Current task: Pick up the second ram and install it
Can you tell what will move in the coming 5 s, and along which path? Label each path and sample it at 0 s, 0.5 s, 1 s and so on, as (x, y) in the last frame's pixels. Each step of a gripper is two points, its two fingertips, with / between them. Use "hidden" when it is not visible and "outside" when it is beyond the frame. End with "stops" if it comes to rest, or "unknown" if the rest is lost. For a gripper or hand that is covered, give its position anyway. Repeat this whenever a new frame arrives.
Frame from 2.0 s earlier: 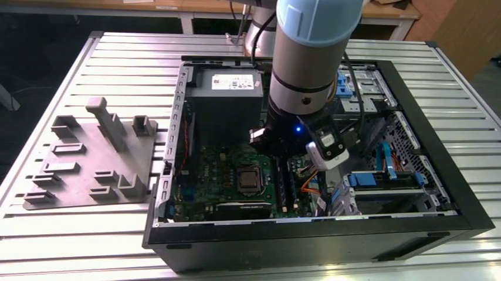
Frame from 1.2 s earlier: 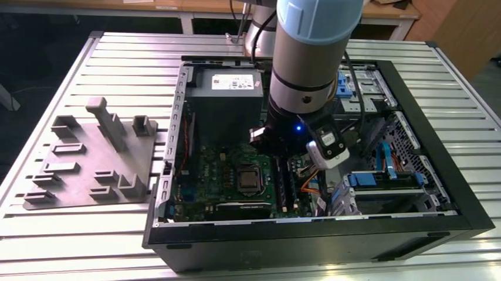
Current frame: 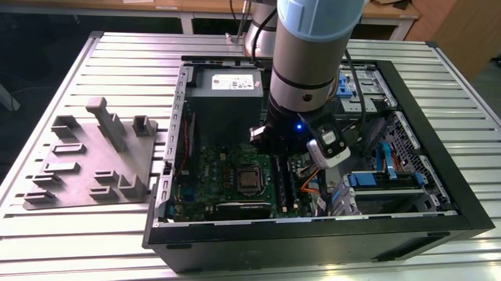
gripper: (283, 164)/(283, 164) (283, 164)/(283, 164) (283, 163)/(283, 163) (283, 161)/(283, 161) (282, 157)/(282, 157) (283, 156)/(283, 156) (283, 154)/(283, 154) (282, 150)/(282, 150) stops

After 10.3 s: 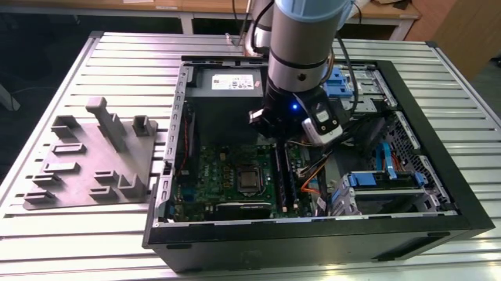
gripper: (281, 148)/(281, 148) (282, 153)/(282, 153) (283, 159)/(283, 159) (284, 166)/(284, 166) (285, 172)/(285, 172) (285, 177)/(285, 177) (285, 180)/(285, 180) (285, 181)/(285, 181) (285, 182)/(285, 182) (285, 184)/(285, 184) (285, 186)/(285, 186)

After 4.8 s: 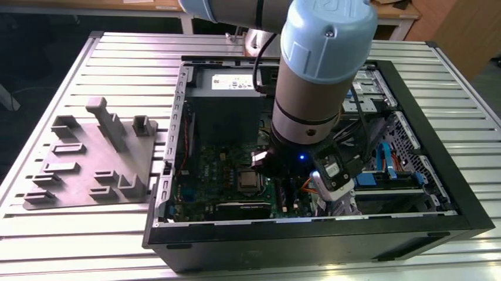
gripper: (285, 185)/(285, 185) (285, 187)/(285, 187) (285, 188)/(285, 188) (284, 189)/(284, 189) (284, 189)/(284, 189) (284, 189)/(284, 189) (285, 187)/(285, 187) (286, 183)/(286, 183) (287, 183)/(286, 183) (286, 178)/(286, 178) (284, 170)/(284, 170)

